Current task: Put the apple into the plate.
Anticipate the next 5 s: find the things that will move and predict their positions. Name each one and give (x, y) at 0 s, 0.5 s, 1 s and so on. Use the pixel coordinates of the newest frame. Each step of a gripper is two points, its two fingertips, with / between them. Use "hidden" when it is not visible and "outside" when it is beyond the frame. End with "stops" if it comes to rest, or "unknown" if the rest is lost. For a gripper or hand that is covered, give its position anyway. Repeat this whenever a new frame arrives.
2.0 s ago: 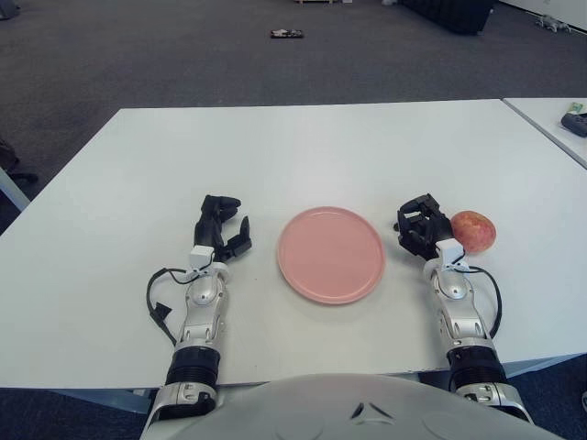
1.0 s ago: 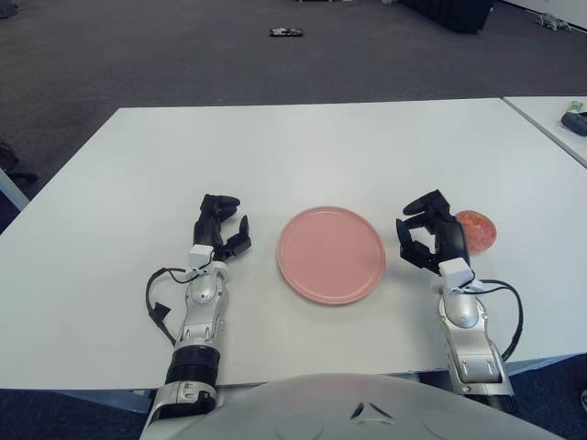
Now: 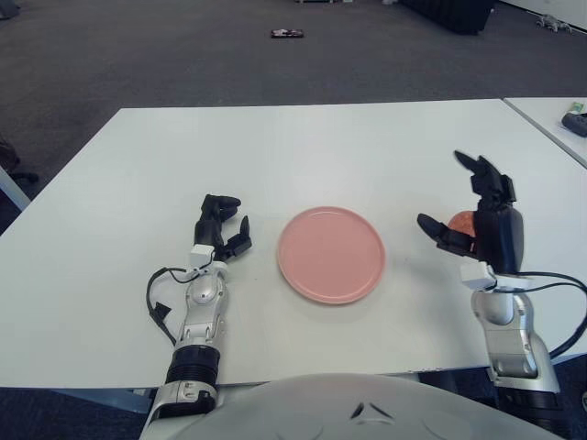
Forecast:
red apple: (471, 232) (472, 233) (470, 231) (471, 231) (471, 230) (471, 229) (471, 228) (472, 231) (477, 235) (482, 242) (482, 248)
right gripper: (418, 215)/(455, 151) (434, 197)/(487, 117) (442, 200)/(495, 127) (438, 197)/(487, 131) (433, 208)/(470, 146) (427, 218)/(453, 162) (420, 223)/(437, 171) (421, 225)/(441, 177) (425, 228)/(448, 181) (435, 245)/(463, 193) (441, 258)/(475, 205)

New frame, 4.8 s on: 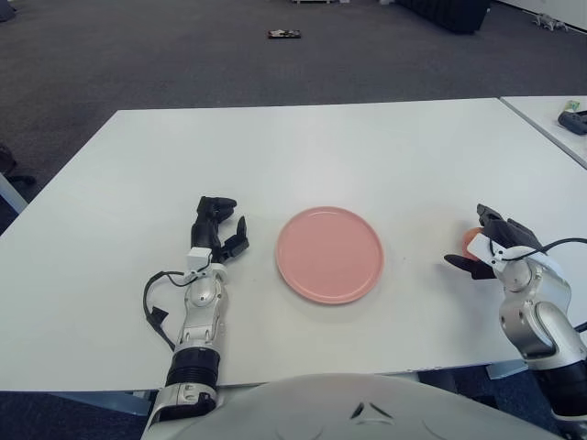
red apple: (484, 247) (477, 250) (477, 252) (478, 253) (479, 250) (479, 247) (478, 243) (476, 236) (474, 230) (474, 219) (437, 198)
right gripper: (445, 257)/(478, 204) (436, 261)/(470, 207) (437, 264)/(471, 209) (438, 267)/(472, 211) (442, 263)/(470, 214) (448, 256)/(466, 221) (450, 249)/(465, 219) (450, 241)/(466, 211) (449, 233)/(467, 203) (450, 223)/(470, 191) (414, 208)/(432, 170)

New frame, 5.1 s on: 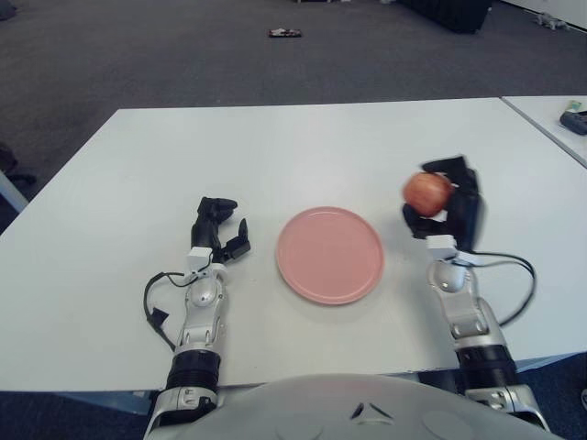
red apple: (427, 193) (353, 221) (334, 239) (332, 247) (337, 248) (334, 239) (325, 224) (325, 217) (329, 225) (327, 239) (330, 237)
right gripper: (405, 205)/(422, 166) (345, 247)/(332, 202) (331, 266)/(308, 226) (330, 271)/(305, 236) (333, 275)/(312, 234) (329, 274)/(310, 213) (325, 274)/(308, 197) (326, 269)/(314, 188) (336, 239)/(342, 164) (381, 200)/(389, 166) (399, 197)/(405, 187)

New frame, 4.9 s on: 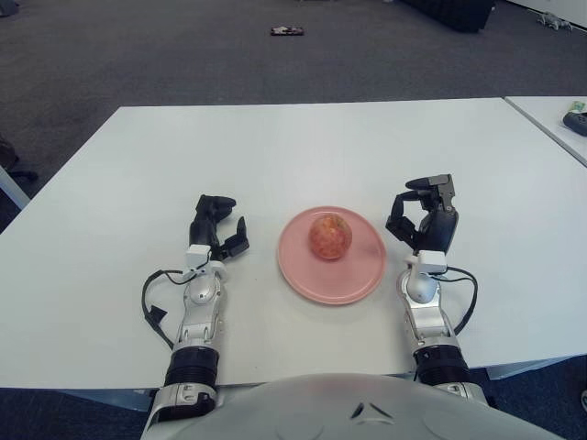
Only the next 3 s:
right gripper: (399, 195)/(405, 185) (399, 202)/(405, 194) (394, 213)/(399, 206) (388, 224)/(393, 217) (386, 232)/(390, 225) (388, 230)/(393, 225) (391, 225)/(395, 222)

